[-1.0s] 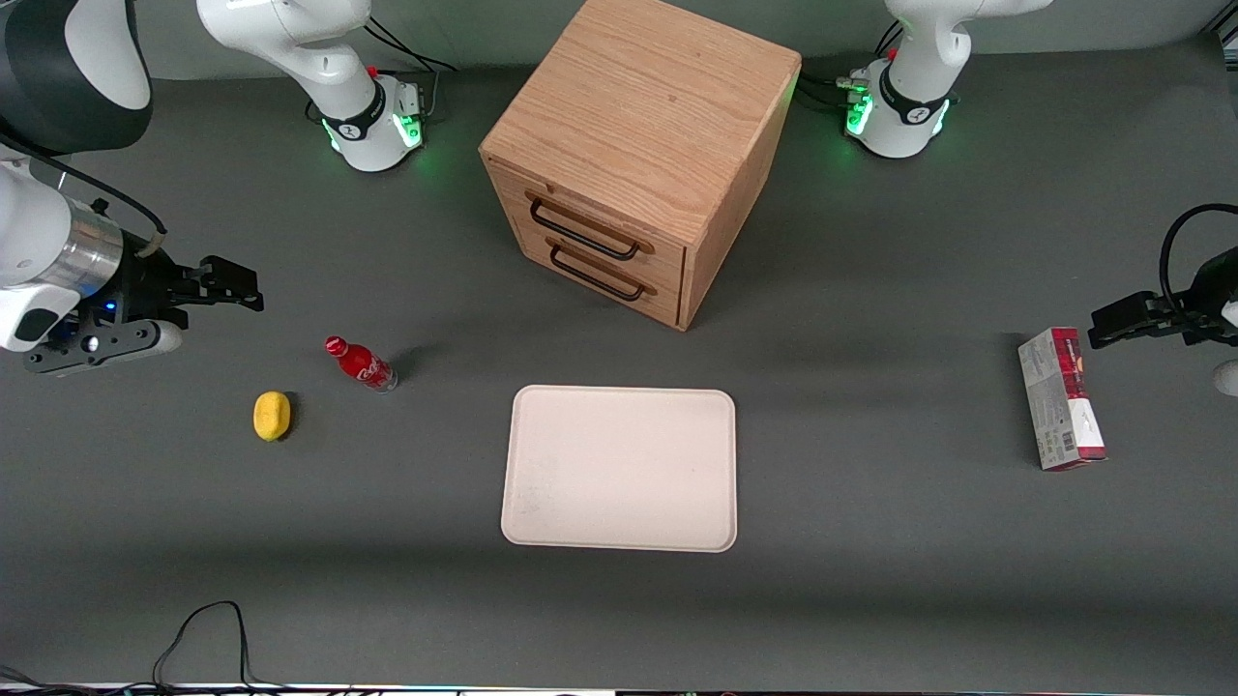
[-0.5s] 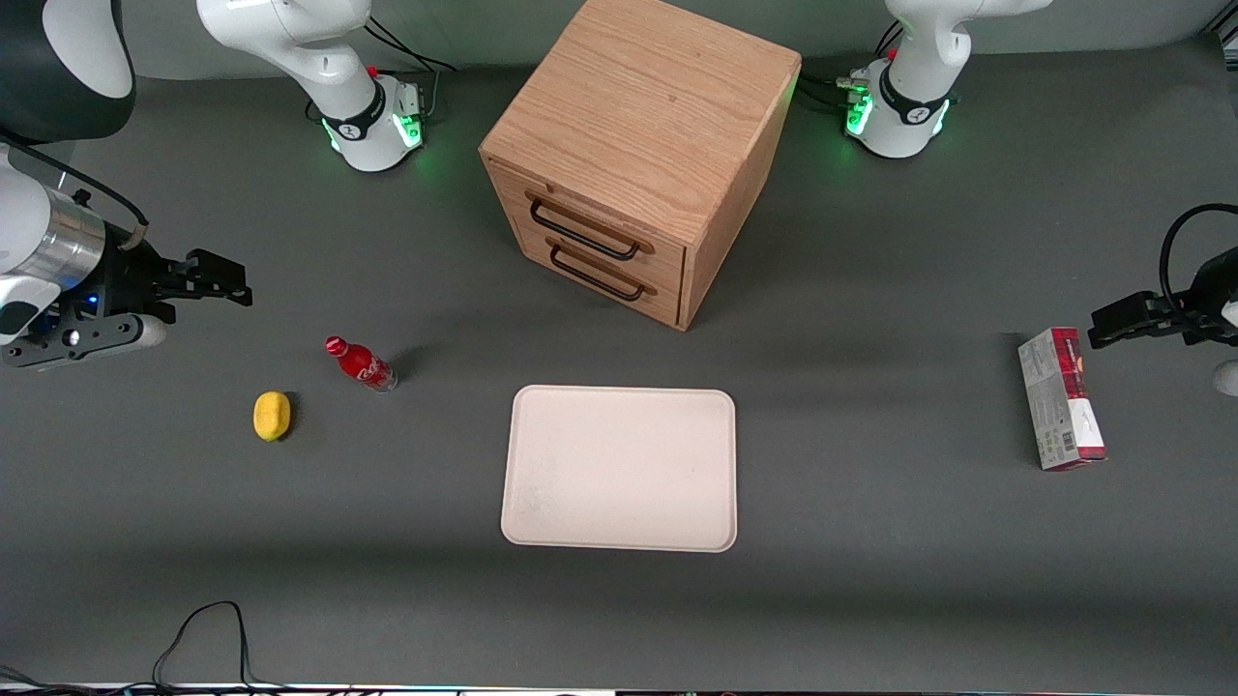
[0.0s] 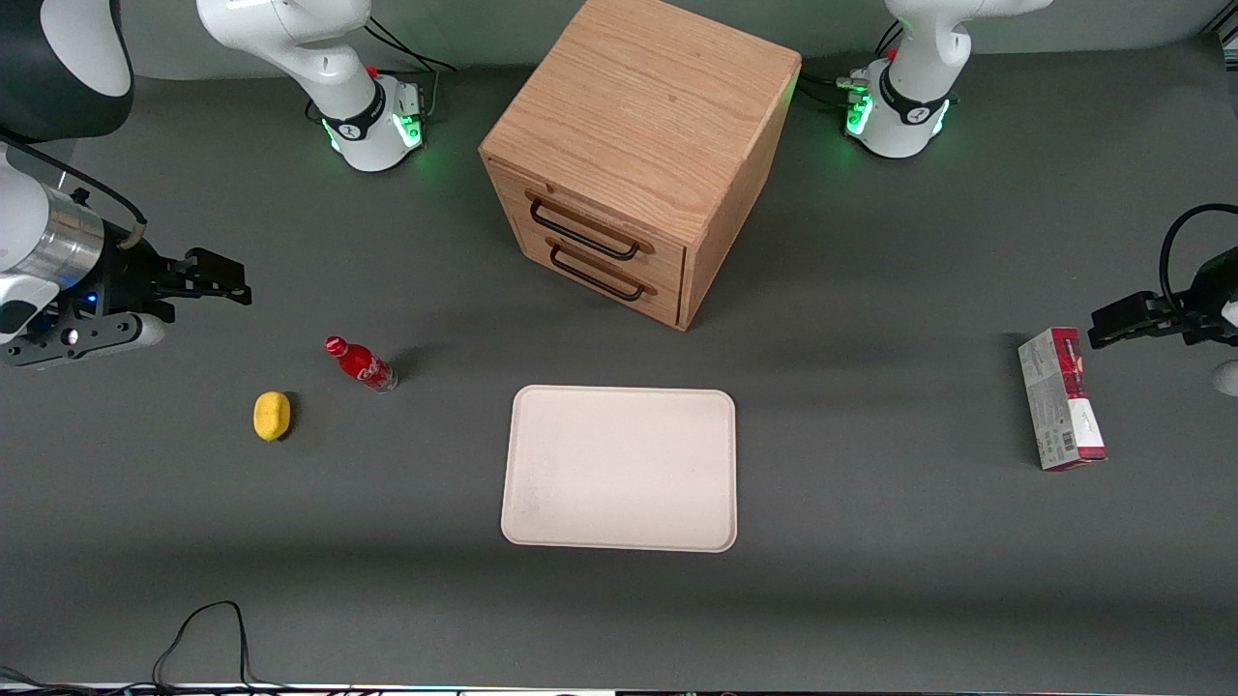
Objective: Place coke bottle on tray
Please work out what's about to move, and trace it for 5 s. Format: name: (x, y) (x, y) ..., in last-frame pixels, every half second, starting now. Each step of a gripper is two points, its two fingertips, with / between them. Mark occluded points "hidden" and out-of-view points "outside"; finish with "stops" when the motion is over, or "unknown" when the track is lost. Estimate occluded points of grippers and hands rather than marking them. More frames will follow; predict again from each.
red coke bottle: (362, 363) (362, 363) (362, 363) (362, 363) (362, 363) (362, 363) (363, 364) (366, 365) (358, 369) (302, 360) (289, 362)
gripper: (177, 314)/(248, 298) (178, 312)/(249, 295) (205, 306)/(276, 292) (223, 319)/(291, 305) (284, 353)/(343, 343) (318, 351)/(371, 342) (318, 347)/(370, 338) (336, 347)/(354, 343) (331, 350)/(349, 347) (259, 336)/(281, 332) (219, 328)/(243, 324)

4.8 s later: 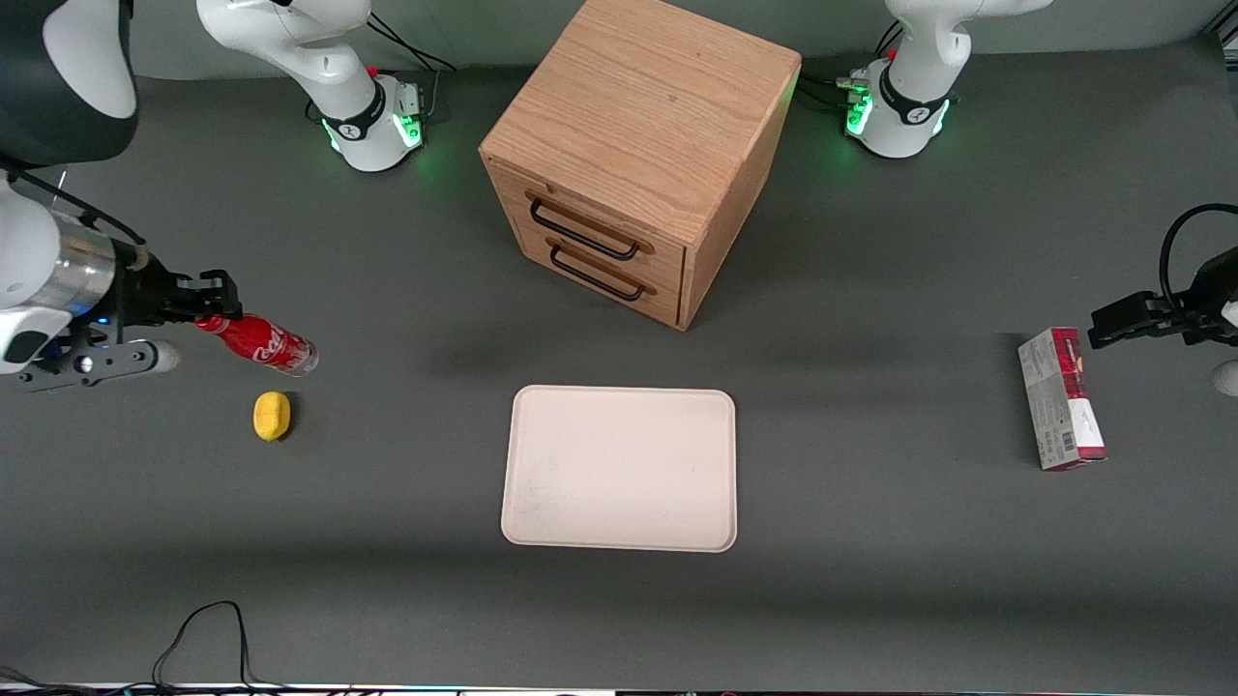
red coke bottle: (263, 342) (337, 397) (482, 474) (507, 498) (516, 502) stops
gripper: (215, 317)/(239, 313) (305, 382)/(328, 380) (458, 453)/(478, 454) (486, 475)/(505, 477) (493, 477)/(513, 479) (480, 479)/(525, 483) (472, 477)/(530, 482) (471, 478)/(530, 483) (374, 454)/(436, 453) (248, 351)/(312, 342) (207, 295)/(272, 283)

